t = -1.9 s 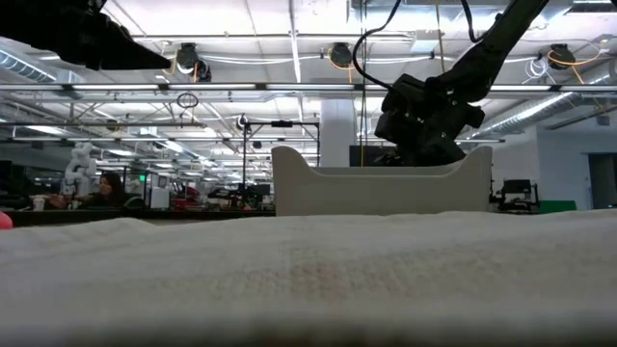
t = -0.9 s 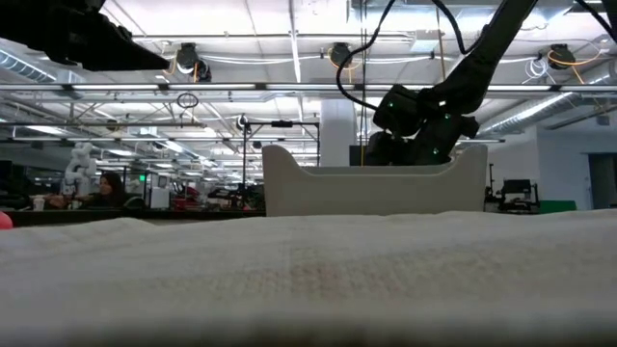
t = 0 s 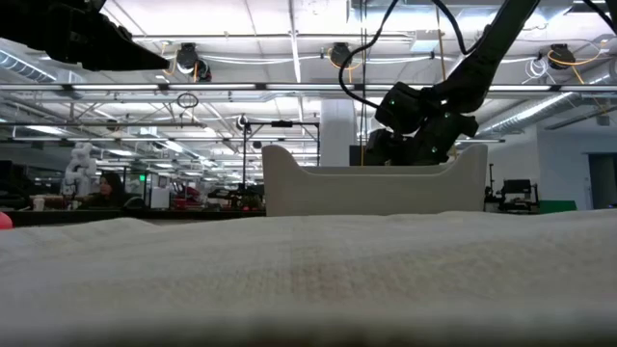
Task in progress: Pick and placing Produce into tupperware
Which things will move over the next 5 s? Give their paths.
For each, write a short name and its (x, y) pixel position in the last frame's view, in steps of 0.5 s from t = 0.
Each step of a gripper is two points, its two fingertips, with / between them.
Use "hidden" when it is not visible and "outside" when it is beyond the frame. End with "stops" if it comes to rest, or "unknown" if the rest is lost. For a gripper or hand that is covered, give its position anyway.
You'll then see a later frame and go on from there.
yellow toy banana bunch: hidden hidden (371, 107) (381, 68) (384, 69) (382, 89) (388, 98) (385, 100) (374, 115) (380, 143) (366, 135)
robot's right gripper: (379, 214)/(373, 213) (372, 155)/(368, 156) (379, 106)/(375, 109) (395, 62)/(388, 69) (414, 68)/(400, 75) (405, 98)/(388, 103) (425, 100)/(402, 102) (410, 105)/(390, 105) (398, 122)/(379, 121) (413, 145)/(390, 145) (396, 139)/(375, 140)

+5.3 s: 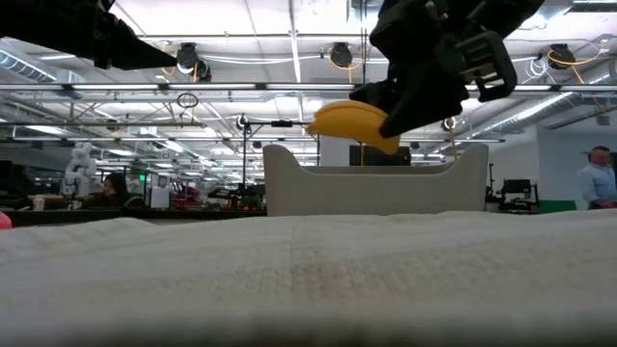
yellow toy banana bunch: (355, 123) (363, 136) (377, 163) (385, 180) hidden hidden hidden hidden hidden hidden hidden
robot's right gripper: (385, 124)/(367, 129) (401, 136)/(383, 141) (406, 148)/(388, 152) (409, 185)/(390, 185) (411, 181)/(387, 182) (392, 162)/(371, 162) (375, 118)/(366, 118) (347, 119)/(347, 119) (335, 137)/(335, 137) (331, 162)/(331, 162) (334, 162)/(334, 162)

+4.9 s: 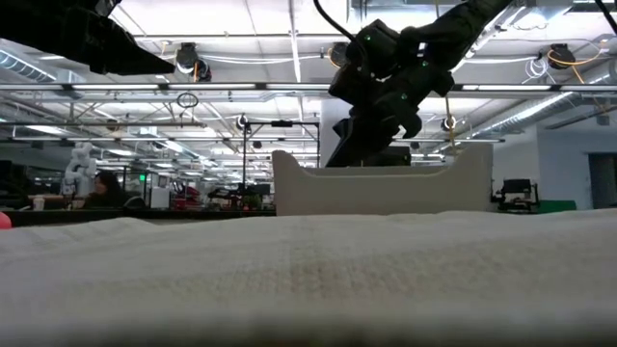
gray plastic bin: (383, 188) (388, 187) (397, 186) stops
robot's right gripper: (334, 162)/(334, 162) (334, 158)/(334, 158) (332, 156)/(332, 156) (330, 147)/(330, 147) (340, 65)/(340, 65) (377, 1)/(377, 1) (406, 28)/(406, 28) (419, 32)/(419, 32) (430, 49)/(430, 49) (438, 18)/(438, 18) (460, 10)/(460, 10)

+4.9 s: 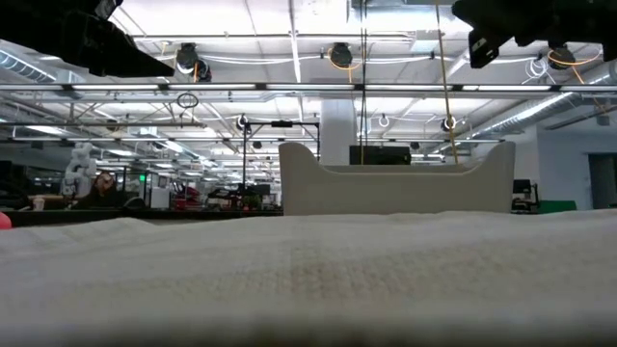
robot's left gripper: (175, 75)/(174, 74) (175, 75)/(174, 74) (175, 75)/(174, 74) (175, 76)/(174, 76) (173, 77)/(172, 77) (198, 68)/(196, 68) (212, 101)/(211, 100) (229, 110)/(227, 109) (213, 138)/(210, 137) (166, 118)/(160, 118) (137, 107)/(130, 107)
robot's right gripper: (456, 10)/(456, 10) (470, 23)/(470, 23) (477, 40)/(477, 40) (487, 36)/(487, 36) stops

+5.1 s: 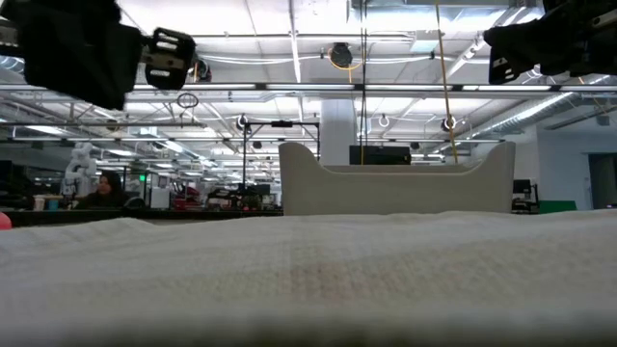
robot's left gripper: (120, 103)/(113, 103) (112, 91)/(67, 92) (151, 119)/(57, 139) (163, 119)/(69, 120) (167, 137)/(90, 124) (134, 124)/(27, 141) (101, 103)/outside (95, 125)/outside (74, 163)/outside (54, 163)/outside (78, 163)/outside

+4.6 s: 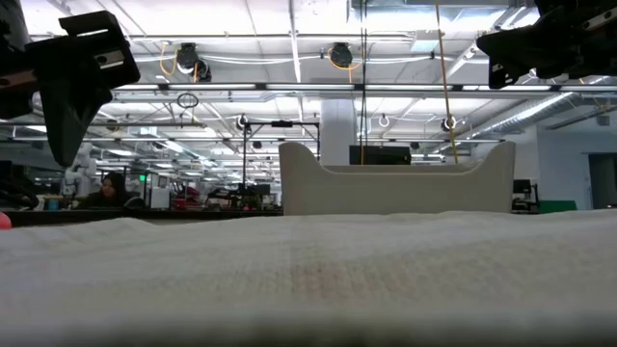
robot's left gripper: (55, 161)/outside (109, 167)/outside (172, 190)/(116, 201) (205, 193)/(220, 169) (193, 181)/(221, 135) (193, 128)/(224, 94) (153, 156)/(193, 124) (35, 154)/(98, 117) outside/(31, 159) outside outside
robot's right gripper: (479, 44)/(479, 44) (479, 44)/(479, 44) (479, 44)/(479, 44) (479, 44)/(479, 44) (479, 44)/(479, 44) (479, 43)/(479, 43) (480, 43)/(480, 43) (479, 47)/(479, 47) (477, 55)/(477, 55) stops

